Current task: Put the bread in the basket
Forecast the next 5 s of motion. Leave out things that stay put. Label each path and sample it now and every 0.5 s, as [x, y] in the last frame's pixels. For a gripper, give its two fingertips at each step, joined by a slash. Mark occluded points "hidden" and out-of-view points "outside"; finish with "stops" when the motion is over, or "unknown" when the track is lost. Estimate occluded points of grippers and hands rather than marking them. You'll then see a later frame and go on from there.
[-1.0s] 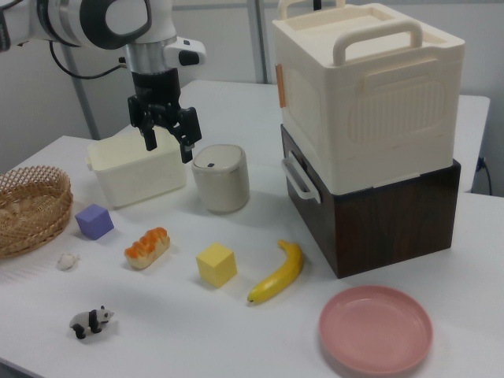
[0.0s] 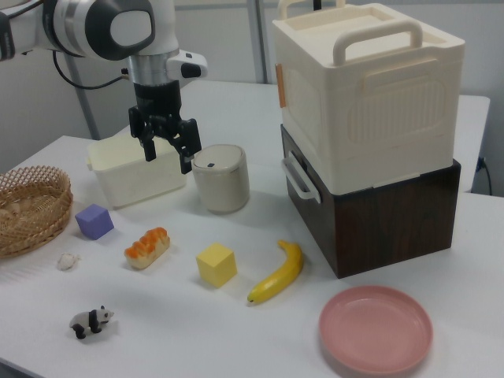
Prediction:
golden bread loaf: [147, 248] [147, 248] [147, 248] [147, 248] [147, 248] [147, 248] [147, 248] [149, 248] [153, 230] [147, 201] [97, 187]
gripper: [187, 172]/[154, 161] [182, 170]/[149, 160] [181, 170]/[148, 160] [185, 161]/[151, 151] [186, 164]/[152, 155] [177, 205]/[146, 197] [160, 255]/[134, 250] [159, 258]/[142, 254] [157, 250]/[148, 248] [165, 210]/[155, 207] [130, 188]/[119, 186]

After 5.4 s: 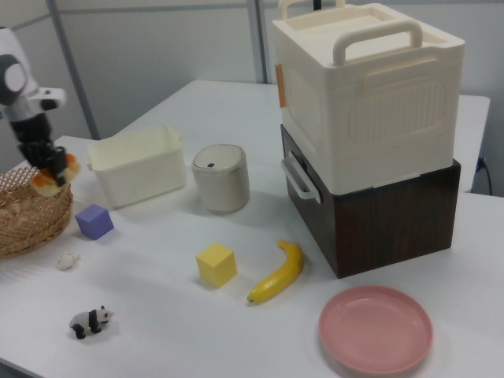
golden bread loaf: [54, 175] [37, 180] [19, 185] [12, 190] [16, 195] [21, 200] stops
gripper: [62, 185]/[52, 183] [21, 193]/[11, 190] [20, 202]/[8, 197] [18, 196]/outside [21, 193]/[1, 183] [34, 176]/[8, 172] [112, 166]/[83, 162] [156, 164]/[123, 161] [173, 168]/[140, 164] [176, 164]/[141, 162] [181, 160]/[145, 156]

